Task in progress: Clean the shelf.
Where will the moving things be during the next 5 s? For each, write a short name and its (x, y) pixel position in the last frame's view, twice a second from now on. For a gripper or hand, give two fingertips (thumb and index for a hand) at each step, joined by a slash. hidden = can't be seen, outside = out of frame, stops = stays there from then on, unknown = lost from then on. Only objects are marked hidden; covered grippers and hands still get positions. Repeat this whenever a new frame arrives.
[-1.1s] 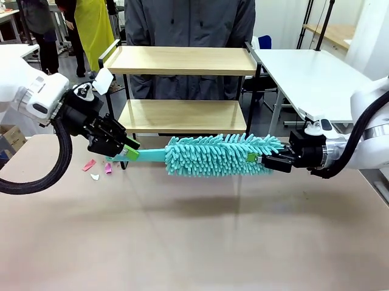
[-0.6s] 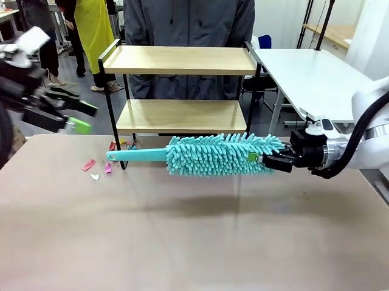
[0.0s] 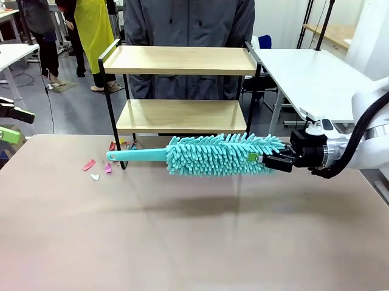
turquoise microfiber duster: (201, 155) (226, 81) (298, 5) (351, 36) (351, 83) (344, 99) stops
human hand: outside outside outside outside outside outside (243, 118)/(246, 125) (308, 74)/(283, 98) (318, 75)/(305, 91) (315, 78)/(307, 92) (316, 77)/(308, 90)
robot's right gripper: (244, 154)/(245, 157) (274, 89)/(275, 92) (350, 8)/(349, 10) outside (380, 95)/(375, 95) (364, 108)/(360, 108) (369, 109)/(365, 108) (369, 109)/(365, 108) (369, 109)/(365, 108) (373, 109)/(362, 108) (378, 107)/(360, 102)

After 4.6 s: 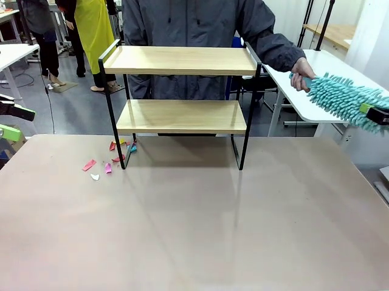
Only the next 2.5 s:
turquoise microfiber duster: (345, 101) (347, 99) (349, 97) (326, 100) (285, 108) (244, 115)
human hand: (315, 78)/(306, 92) (316, 76)/(309, 90) (318, 74)/(311, 88) (301, 80)/(296, 91) (271, 90)/(271, 97) (241, 100)/(245, 102)
robot's right gripper: (374, 110)/(361, 108) (385, 99)/(367, 92) outside outside outside outside

